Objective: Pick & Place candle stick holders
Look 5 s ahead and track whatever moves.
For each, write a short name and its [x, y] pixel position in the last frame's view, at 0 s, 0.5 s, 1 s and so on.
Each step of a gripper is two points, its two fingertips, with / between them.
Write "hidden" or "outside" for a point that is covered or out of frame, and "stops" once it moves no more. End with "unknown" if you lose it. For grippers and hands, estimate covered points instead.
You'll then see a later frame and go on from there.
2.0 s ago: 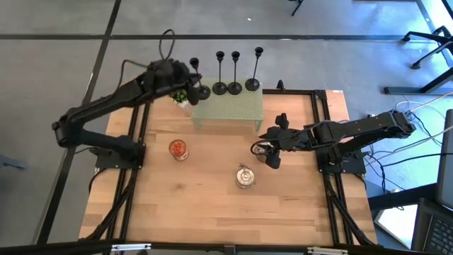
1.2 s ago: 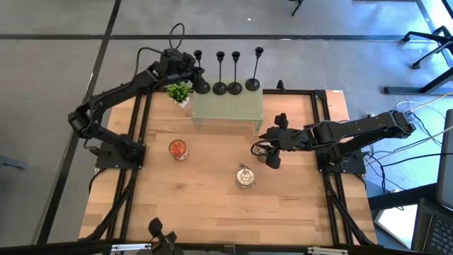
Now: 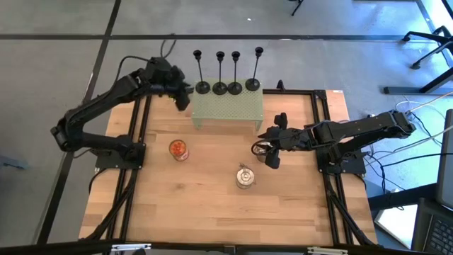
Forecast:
orange candle jar: [178, 149] [178, 149] [178, 149] [181, 147] [190, 135] [199, 123] [201, 109] [202, 104] stops
robot's left gripper: [190, 86]/[193, 91] [180, 127]/[181, 132] [174, 138]/[176, 143] [172, 139]/[175, 143] [180, 141]/[180, 141] [195, 122]/[195, 122] [193, 99]/[193, 99] [195, 95]/[195, 96] [195, 91]/[197, 93] [196, 92]/[197, 94] [202, 115]/[203, 118]
robot's right gripper: [256, 145]/[258, 137] [256, 145]/[258, 137] [256, 145]/[258, 137] [255, 144]/[257, 137] [255, 144]/[257, 137] [255, 144]/[257, 137] [255, 144]/[257, 137] [255, 144]/[257, 137] [254, 144]/[256, 136] [254, 144]/[256, 136] [253, 157]/[254, 149]

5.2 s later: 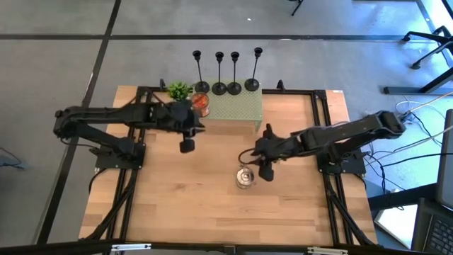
clear glass candle jar: [245, 178] [245, 178] [243, 178] [242, 178] [236, 169] [229, 141] [227, 117] [226, 103] [226, 106] stops
robot's left gripper: [204, 127]/[204, 130] [206, 150]/[206, 153] [206, 155]/[206, 158] [206, 155]/[206, 158] [206, 153]/[206, 155] [205, 155]/[205, 158] stops
robot's right gripper: [250, 162]/[251, 155] [248, 172]/[249, 166] [246, 171]/[247, 169] [244, 170]/[244, 170] [237, 161]/[237, 160] [232, 131]/[232, 130] [230, 101]/[230, 100] [229, 96]/[229, 96] stops

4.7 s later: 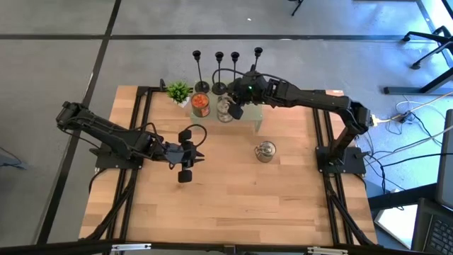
robot's right gripper: [229, 94]/[229, 94] [229, 94]/[229, 93] [227, 122]/[227, 121] [225, 121]/[225, 120] [224, 113]/[225, 112] [222, 110]/[222, 109] [219, 136]/[219, 135] [246, 154]/[246, 153] [247, 151]/[247, 150] [247, 151]/[247, 150] [241, 151]/[241, 150]

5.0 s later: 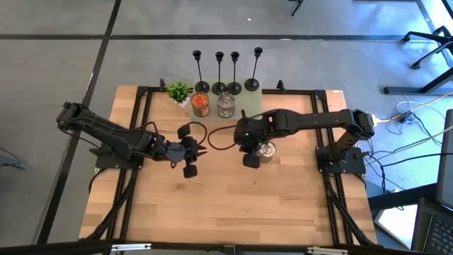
robot's right gripper: [241, 151]/[241, 150] [245, 148]/[245, 147] [244, 148]/[246, 142] [259, 159]/[264, 148] [265, 160]/[270, 152] [268, 160]/[272, 154] [268, 157]/[269, 154] [265, 161]/[266, 160] [262, 164]/[263, 163] [264, 158]/[264, 156] [260, 158]/[260, 156]

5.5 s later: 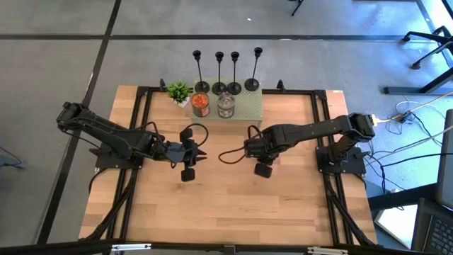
robot's right gripper: [263, 159]/[264, 157] [261, 164]/[263, 154] [267, 165]/[269, 156] [266, 157]/[266, 155] [265, 158]/[265, 158] [265, 163]/[265, 163] [260, 150]/[260, 150] [256, 115]/[257, 114] [253, 105]/[254, 104] stops

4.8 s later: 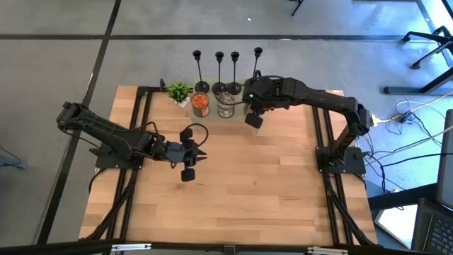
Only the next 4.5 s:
robot's left gripper: [206, 154]/[207, 157] [206, 154]/[207, 157] [206, 154]/[207, 157] [207, 154]/[207, 157] [211, 152]/[211, 155] [207, 145]/[207, 145] [174, 132]/[174, 132] [178, 139]/[178, 139] [171, 132]/[171, 132] [169, 133]/[169, 133]
robot's right gripper: [253, 104]/[253, 104] [251, 106]/[252, 104] [251, 112]/[252, 108] [258, 118]/[260, 113] [269, 142]/[270, 140] [271, 154]/[271, 151] [282, 164]/[282, 162] [287, 167]/[286, 165] [289, 166]/[289, 164] [284, 162]/[284, 160]

